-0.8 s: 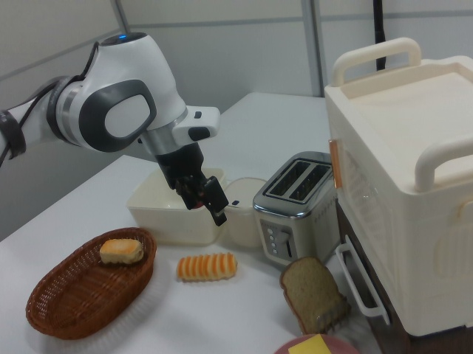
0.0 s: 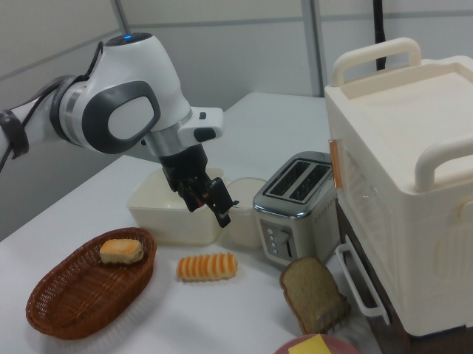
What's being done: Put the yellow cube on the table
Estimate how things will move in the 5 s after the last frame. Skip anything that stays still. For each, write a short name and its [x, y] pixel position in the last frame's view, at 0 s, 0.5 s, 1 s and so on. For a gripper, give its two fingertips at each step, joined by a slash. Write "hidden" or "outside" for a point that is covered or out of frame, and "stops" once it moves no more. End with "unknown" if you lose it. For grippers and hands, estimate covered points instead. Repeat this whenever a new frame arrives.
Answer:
yellow cube: [312, 353] [312, 353] [312, 353] [312, 353] [312, 353] [312, 353] [312, 353] [312, 353] [313, 353] [312, 351] [306, 334]
gripper: [226, 224]/[197, 210] [230, 225]/[202, 211] [258, 263]/[231, 239] [307, 334]/[282, 300] outside/[307, 320] outside/[313, 328] outside/[313, 328] outside/[312, 334] outside/[306, 352] outside outside/[313, 346]

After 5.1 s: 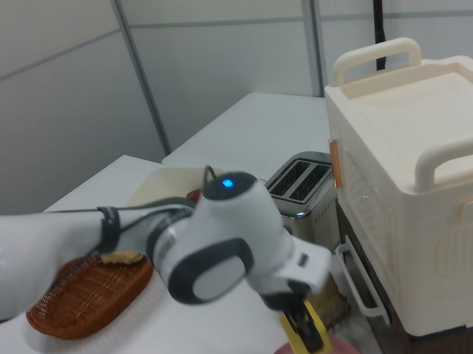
yellow cube: [305, 330] [250, 307] [195, 284] [186, 290] [188, 302] [190, 313] [191, 325] stops
gripper: outside/[306, 330] [259, 292]/[245, 275] [201, 281]/[186, 270] [197, 298]/[182, 288] [197, 305]/[181, 296] [196, 308]/[181, 299] [199, 313]/[176, 301] [201, 289]/[180, 277] [234, 240]/[213, 225] [225, 219]/[199, 196] [207, 218]/[180, 197]

